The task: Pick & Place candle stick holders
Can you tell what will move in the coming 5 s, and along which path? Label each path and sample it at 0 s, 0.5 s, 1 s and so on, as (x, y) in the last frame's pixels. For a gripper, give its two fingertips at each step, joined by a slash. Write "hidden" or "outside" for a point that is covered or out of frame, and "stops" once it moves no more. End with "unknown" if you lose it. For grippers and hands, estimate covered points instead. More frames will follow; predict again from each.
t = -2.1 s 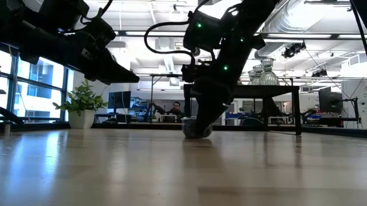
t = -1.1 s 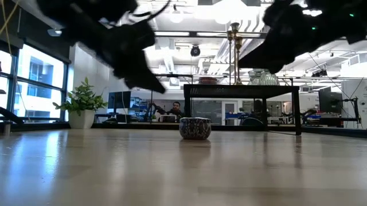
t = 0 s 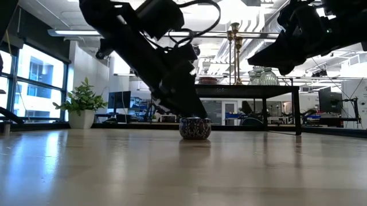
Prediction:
patterned round candle holder: (195, 128) (195, 128) (195, 128) (197, 126) (199, 123) (200, 107) (202, 82) (201, 73) (200, 75) (200, 77) (200, 78)
robot's left gripper: (190, 116)/(202, 117) (191, 122)/(204, 127) (192, 125)/(203, 127) (194, 127)/(204, 127) (198, 126)/(208, 126) (201, 113)/(209, 109) (200, 69)/(211, 62) (199, 73)/(210, 67) (199, 73)/(210, 69) (196, 75)/(208, 70) (197, 80)/(210, 75)

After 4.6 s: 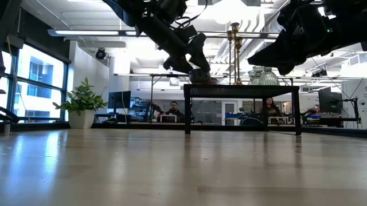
patterned round candle holder: (200, 77) (201, 78) (201, 78) (202, 78) (208, 78) stops
robot's left gripper: (197, 74)/(208, 70) (198, 80)/(211, 75) (196, 69)/(208, 65) (182, 72)/(186, 71) (191, 77)/(191, 77) (190, 78)/(190, 78) (153, 72)/(153, 72) (112, 51)/(112, 51) (97, 54)/(97, 54) (99, 62)/(99, 62) (99, 63)/(99, 63)
robot's right gripper: (247, 62)/(247, 62) (247, 62)/(247, 62) (247, 62)/(247, 62) (247, 62)/(247, 62) (247, 62)/(247, 62) (247, 62)/(247, 62) (265, 69)/(265, 69) (274, 63)/(274, 63) (281, 57)/(281, 57) (279, 68)/(279, 68) (279, 68)/(279, 68)

